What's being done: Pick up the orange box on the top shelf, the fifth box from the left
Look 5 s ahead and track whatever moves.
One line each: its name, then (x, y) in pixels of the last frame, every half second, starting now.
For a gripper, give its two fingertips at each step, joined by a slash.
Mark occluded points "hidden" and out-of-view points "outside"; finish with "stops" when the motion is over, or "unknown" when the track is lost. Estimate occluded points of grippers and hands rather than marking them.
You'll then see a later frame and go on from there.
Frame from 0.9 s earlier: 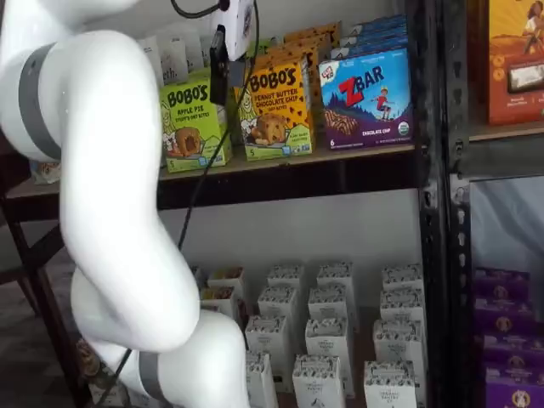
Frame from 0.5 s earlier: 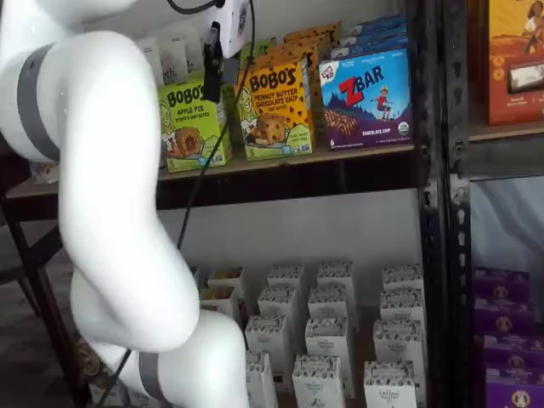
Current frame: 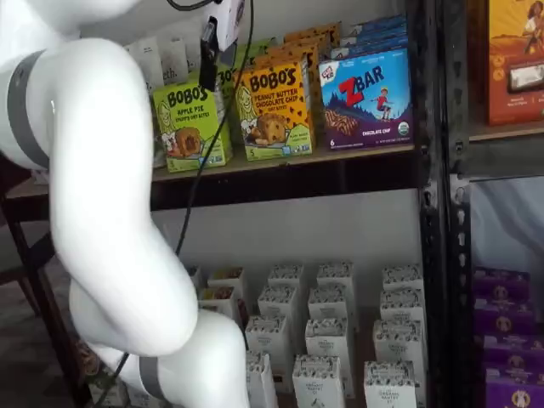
gripper: (209, 86)/(227, 64) (216, 77)/(233, 50) (215, 76)/(234, 47) (221, 65)/(240, 38) (234, 62)/(251, 34) (245, 73)/(261, 42) (254, 86)/(268, 55) (258, 90)/(271, 61) (260, 90)/(272, 66) (262, 96)/(274, 72) (261, 99)/(273, 78)

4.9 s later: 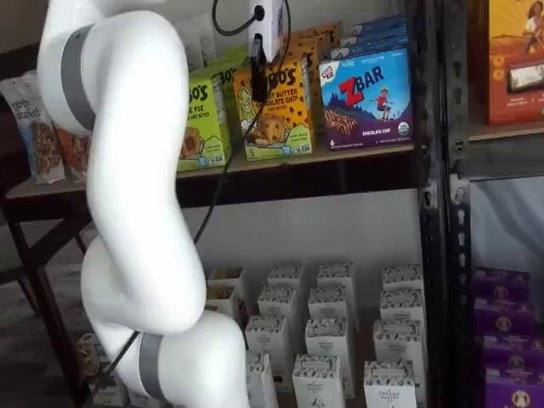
gripper: (262, 99)/(273, 77) (259, 102)/(271, 81) (258, 103)/(270, 82) (258, 105)/(269, 84) (257, 107)/(268, 87) (259, 107)/(267, 92) (260, 108)/(268, 93) (260, 108)/(268, 93) (260, 106)/(266, 94) (260, 105)/(265, 96) (255, 101)/(260, 91)

